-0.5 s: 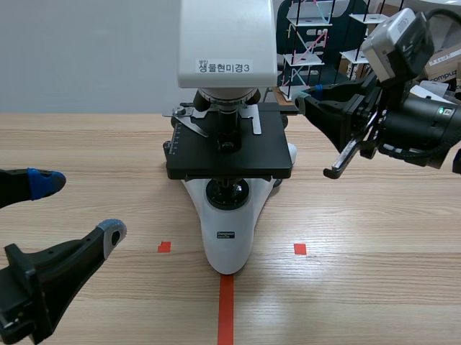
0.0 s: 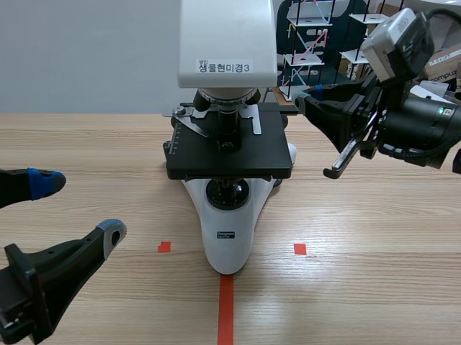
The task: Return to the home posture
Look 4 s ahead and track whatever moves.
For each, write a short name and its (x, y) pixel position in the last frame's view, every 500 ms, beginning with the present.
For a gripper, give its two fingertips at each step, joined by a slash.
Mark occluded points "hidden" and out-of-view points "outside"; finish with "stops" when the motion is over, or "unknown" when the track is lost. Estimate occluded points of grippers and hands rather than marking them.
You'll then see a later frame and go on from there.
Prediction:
robot's right gripper: (301, 95)/(301, 94) (301, 95)/(301, 94) (293, 131)/(324, 101) (364, 192)/(427, 127) (358, 238)/(421, 165) (359, 233)/(422, 162) stops

